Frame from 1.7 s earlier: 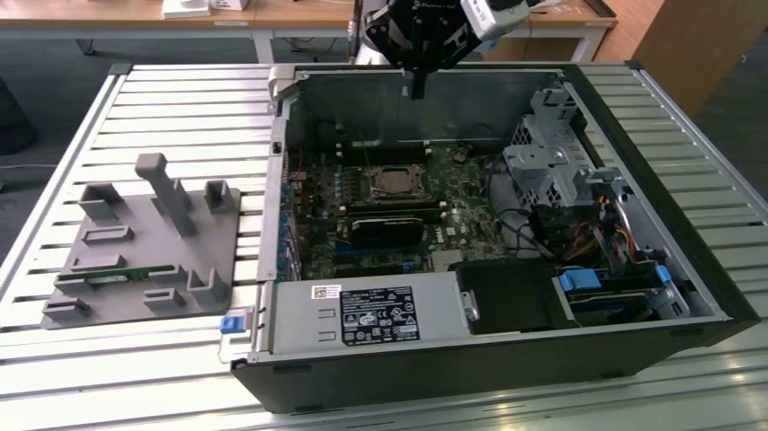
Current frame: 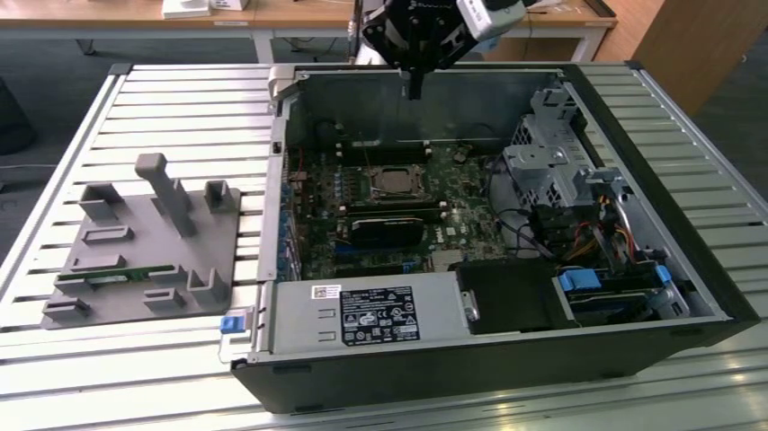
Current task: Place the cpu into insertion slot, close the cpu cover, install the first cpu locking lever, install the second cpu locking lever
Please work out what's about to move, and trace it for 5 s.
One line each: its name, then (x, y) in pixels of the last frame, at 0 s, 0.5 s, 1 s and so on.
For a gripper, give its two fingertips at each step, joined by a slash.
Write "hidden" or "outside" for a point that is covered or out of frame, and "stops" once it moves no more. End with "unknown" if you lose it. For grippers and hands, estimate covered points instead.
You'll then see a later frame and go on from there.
gripper: (411, 104)/(410, 104) (407, 104)/(406, 104) (405, 105)/(405, 105) (403, 108)/(403, 108) (401, 113)/(400, 113) (400, 115)/(399, 115) (398, 119)/(398, 119) (398, 122)/(397, 122) stops

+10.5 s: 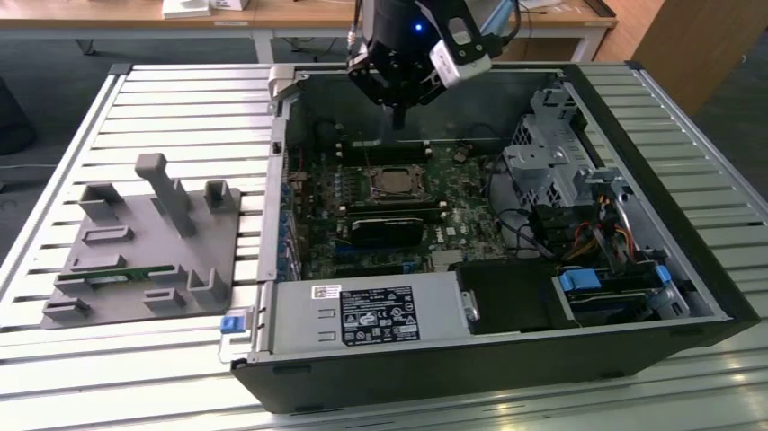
gripper: (396, 135)/(396, 135) (396, 136)/(396, 136) (396, 137)/(395, 137) (396, 138)/(395, 138) (393, 140)/(393, 140) (391, 142)/(391, 142) (390, 144)/(389, 144) stops

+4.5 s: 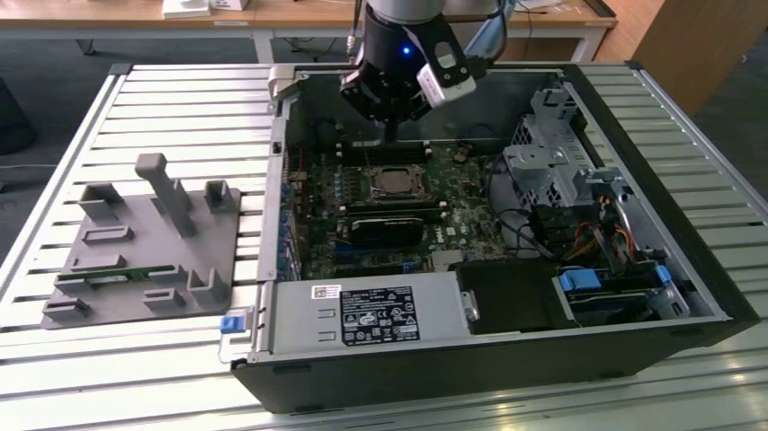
gripper: (389, 148)/(388, 148) (388, 149)/(388, 149) (388, 150)/(387, 150) (387, 151)/(387, 151) (387, 152)/(386, 152) (383, 154)/(383, 154) (380, 156)/(380, 156) stops

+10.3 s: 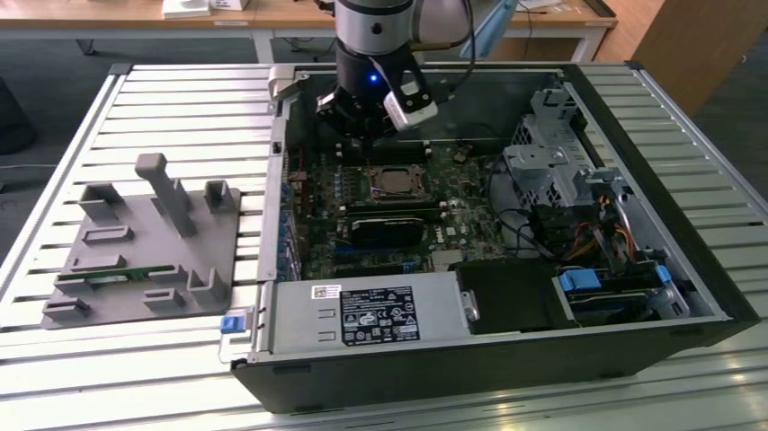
gripper: (366, 163)/(365, 163) (365, 164)/(364, 164) (362, 162)/(362, 162) (360, 160)/(359, 160) (357, 158)/(357, 158) (356, 156)/(355, 156) stops

